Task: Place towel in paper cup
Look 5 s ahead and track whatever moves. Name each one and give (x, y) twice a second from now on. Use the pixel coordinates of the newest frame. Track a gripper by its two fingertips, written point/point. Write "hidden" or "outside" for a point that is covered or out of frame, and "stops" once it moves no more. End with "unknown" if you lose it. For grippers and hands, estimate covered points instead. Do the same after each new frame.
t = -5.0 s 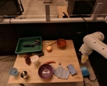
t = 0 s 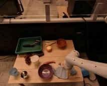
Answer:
robot's right gripper: (67, 75)/(62, 64) (65, 74)/(62, 68) (64, 72)/(64, 71) (64, 72)/(64, 71) (64, 70)/(63, 68) (66, 74)/(61, 66) (65, 72)/(62, 66) (63, 69)/(63, 68) (64, 71)/(62, 67) (66, 75)/(61, 65) (67, 77)/(61, 66)

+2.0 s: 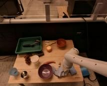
blue-gray towel: (61, 72) (61, 72) (62, 72) (62, 72) (62, 72) (62, 72) (62, 72) (60, 72) (59, 72) (59, 71) (58, 66)
robot's right gripper: (64, 70)/(63, 68) (66, 74)/(61, 66) (65, 72)/(62, 66) (63, 69)/(63, 68) (64, 71)/(62, 67) (66, 75)/(61, 65) (67, 77)/(61, 66) (65, 75)/(62, 69) (64, 72)/(64, 72) (64, 70)/(64, 70) (63, 63)/(62, 63)

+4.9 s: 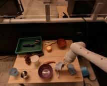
blue-gray towel: (60, 66) (51, 64) (41, 63) (38, 60) (38, 57) (36, 57) (34, 57) (33, 56) (34, 57) (35, 58) (35, 58)
robot's right gripper: (64, 64)/(63, 64) (54, 61)/(54, 61) (43, 61)/(42, 60) (40, 55)/(40, 55) (42, 51)/(42, 51) (39, 52)/(39, 52) (37, 52)/(37, 51) (36, 52)/(35, 51) (37, 51)/(37, 51) (38, 54)/(38, 53) (39, 55)/(38, 54)

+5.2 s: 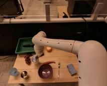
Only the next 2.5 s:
robot's right gripper: (39, 57)/(36, 54) (40, 60)/(33, 53) (39, 59)/(32, 52) (39, 59)/(31, 52) stops

